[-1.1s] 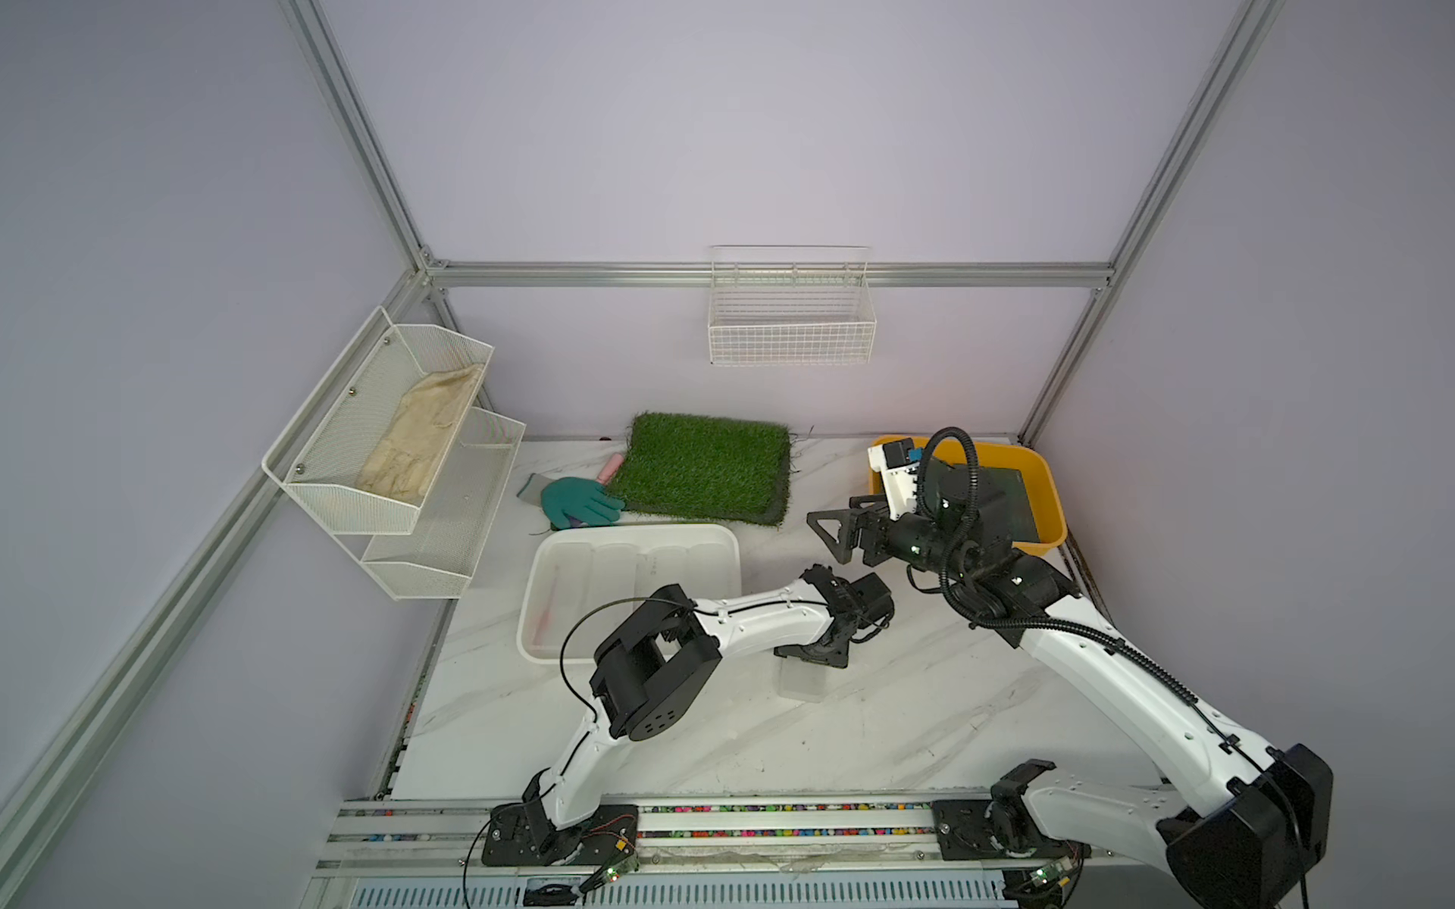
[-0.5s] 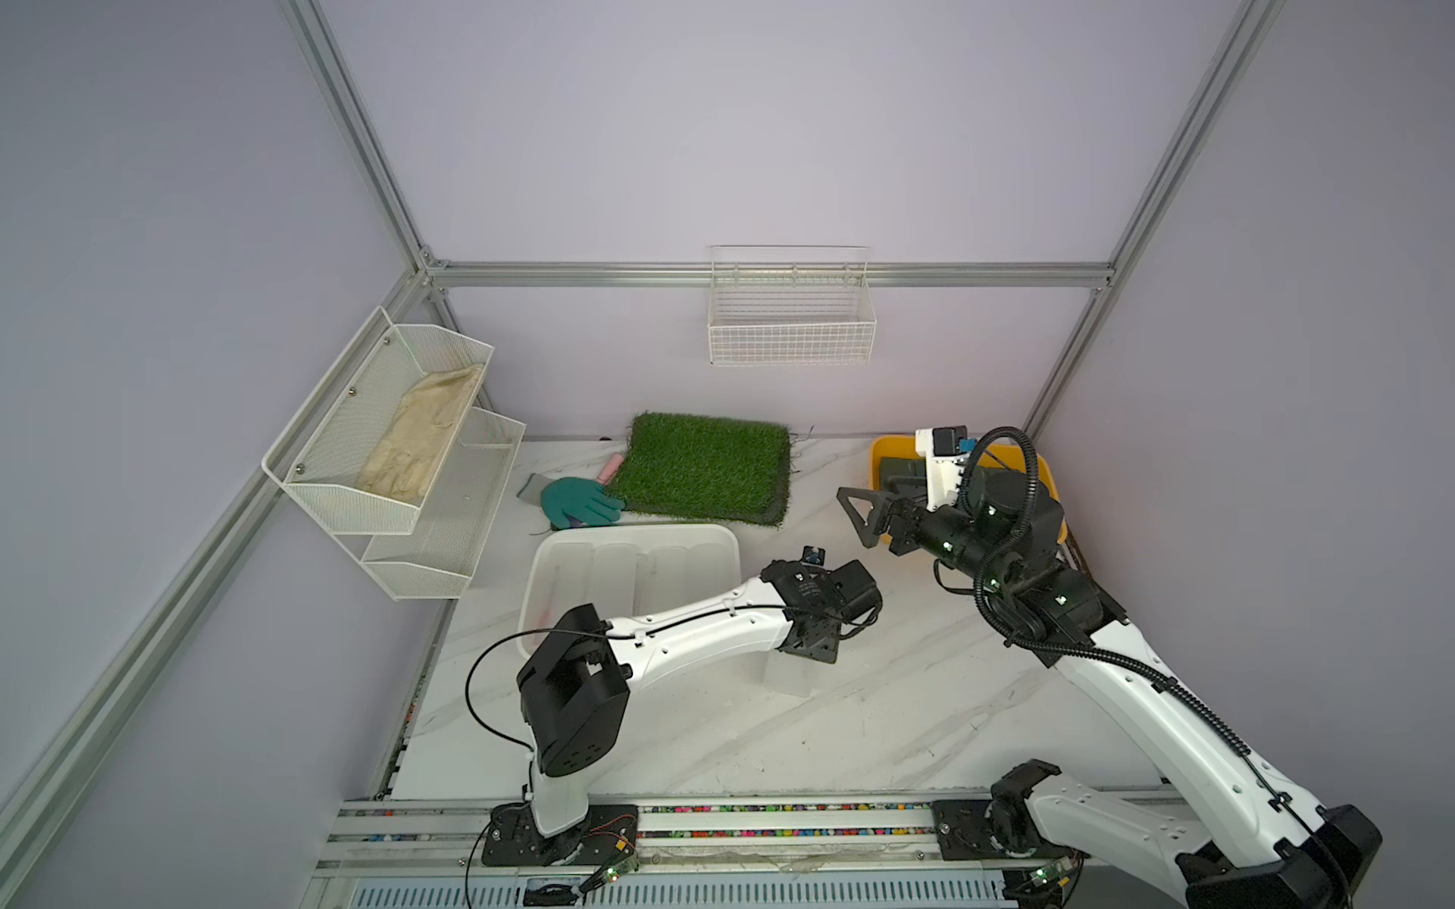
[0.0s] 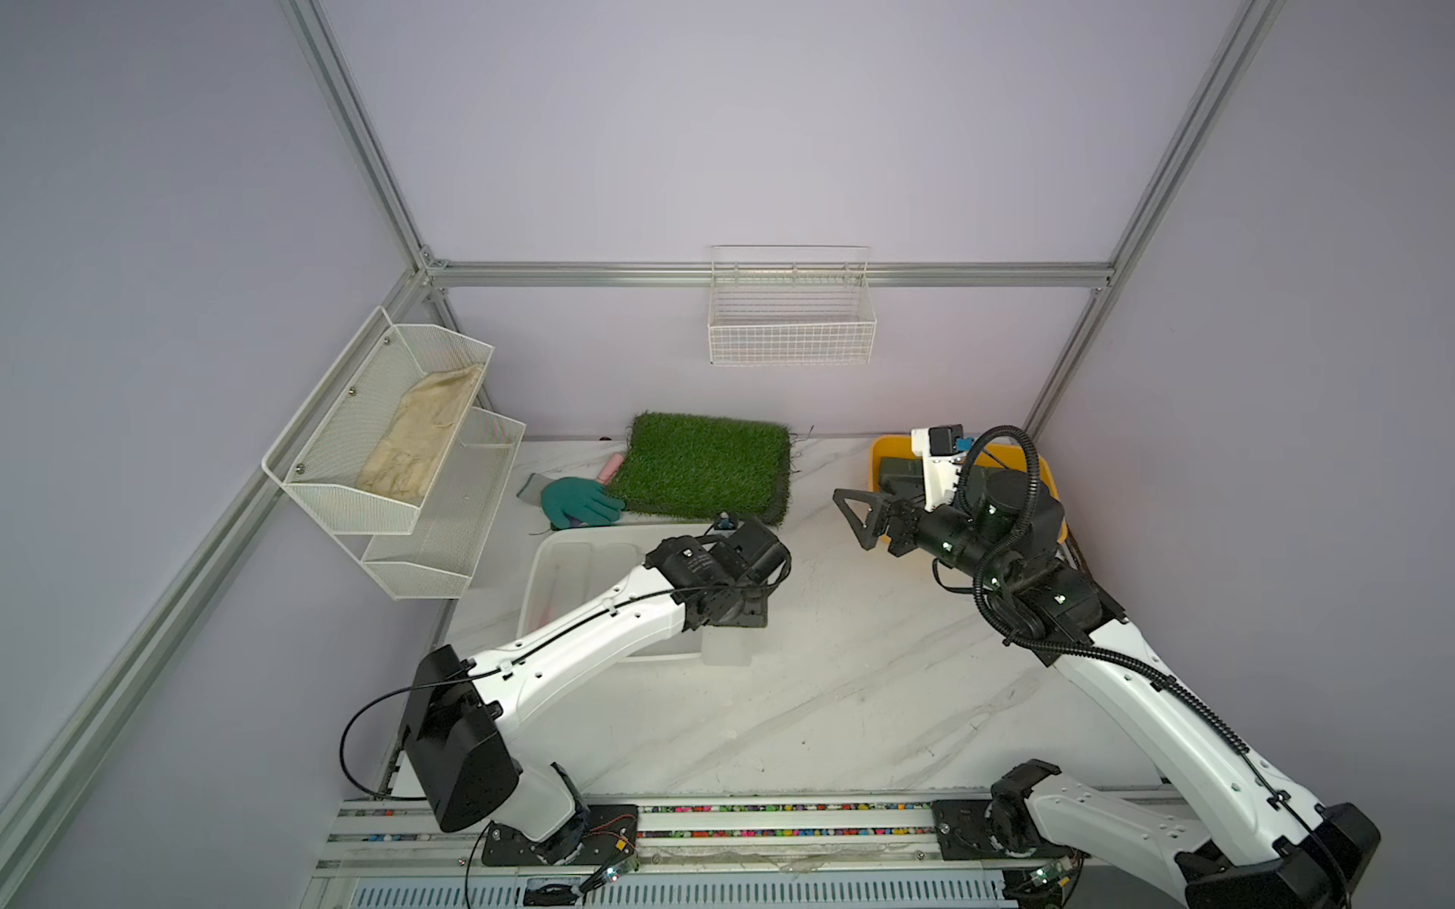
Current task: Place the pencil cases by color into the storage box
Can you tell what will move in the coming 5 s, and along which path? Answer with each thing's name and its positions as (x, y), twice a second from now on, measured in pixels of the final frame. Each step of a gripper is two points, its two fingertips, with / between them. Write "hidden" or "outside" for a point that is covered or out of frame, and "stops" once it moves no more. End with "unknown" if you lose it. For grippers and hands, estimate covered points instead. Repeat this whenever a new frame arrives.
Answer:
translucent white pencil case: (730, 623) (662, 611) stops
robot's left gripper: (711, 604)/(755, 606) (643, 594)/(687, 589) (632, 596)/(674, 592) (638, 598)/(678, 596) (639, 598)/(677, 596) (635, 595)/(673, 593) (624, 592)/(679, 589) (614, 566)/(673, 563) (597, 537)/(656, 534) (565, 558)/(625, 554) (538, 560)/(596, 549)
robot's right gripper: (837, 493)/(879, 480) (806, 534)/(841, 518) (781, 565)/(812, 544) (781, 572)/(813, 551) (782, 571)/(814, 549) (782, 571)/(815, 549) (782, 572)/(815, 550) (782, 572)/(816, 552) (792, 537)/(836, 521) (857, 521)/(913, 509) (880, 524)/(940, 515)

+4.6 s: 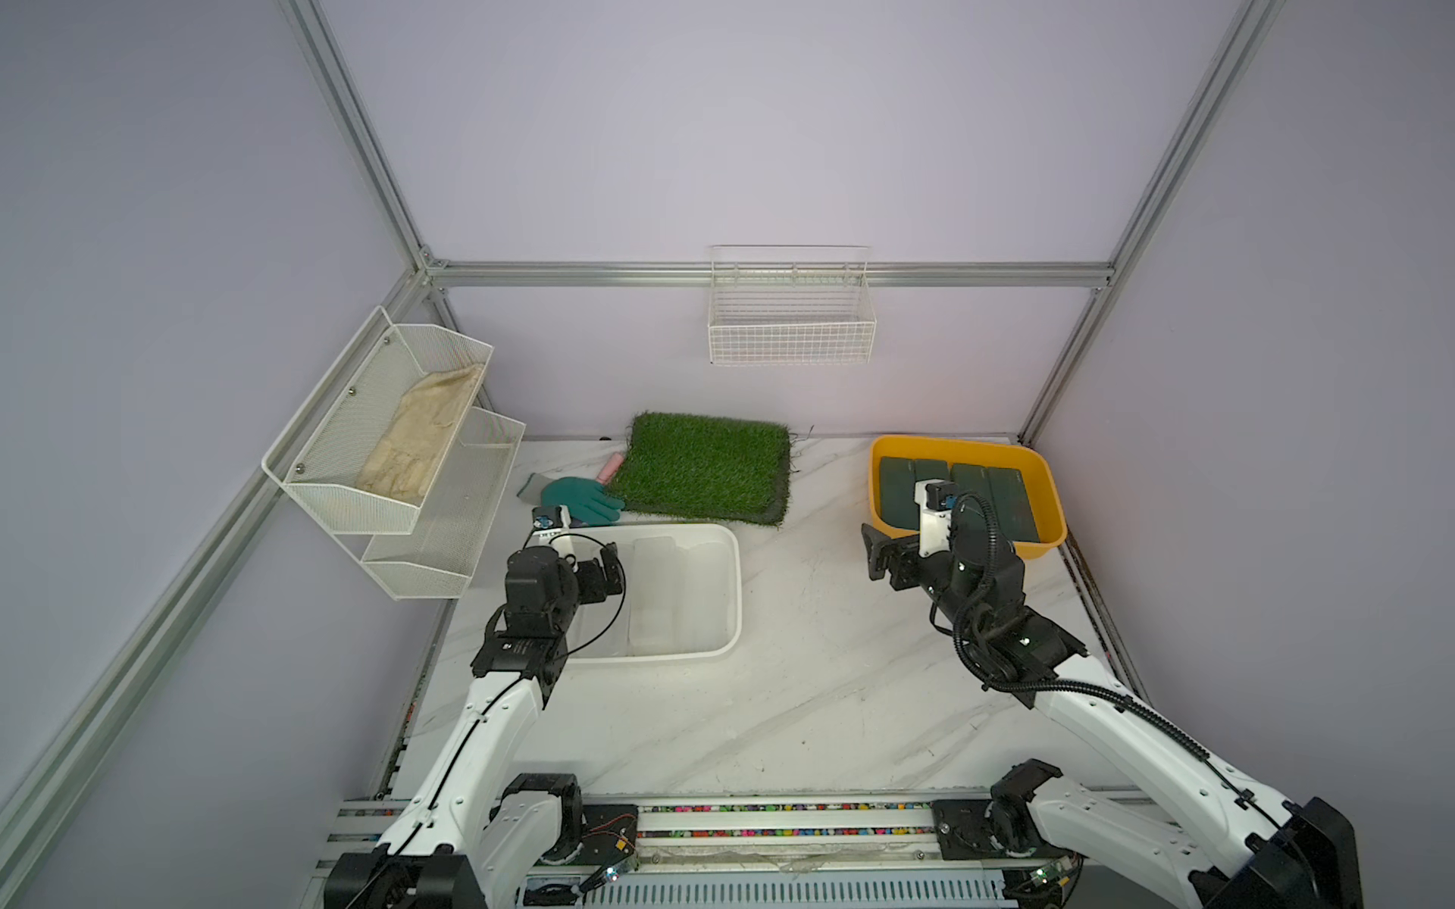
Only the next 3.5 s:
robot's right gripper: (864, 527)/(921, 516) (884, 525)/(943, 516) (920, 512)/(978, 512) (944, 522)/(998, 529) (932, 530)/(984, 536) (916, 538)/(966, 540) stops

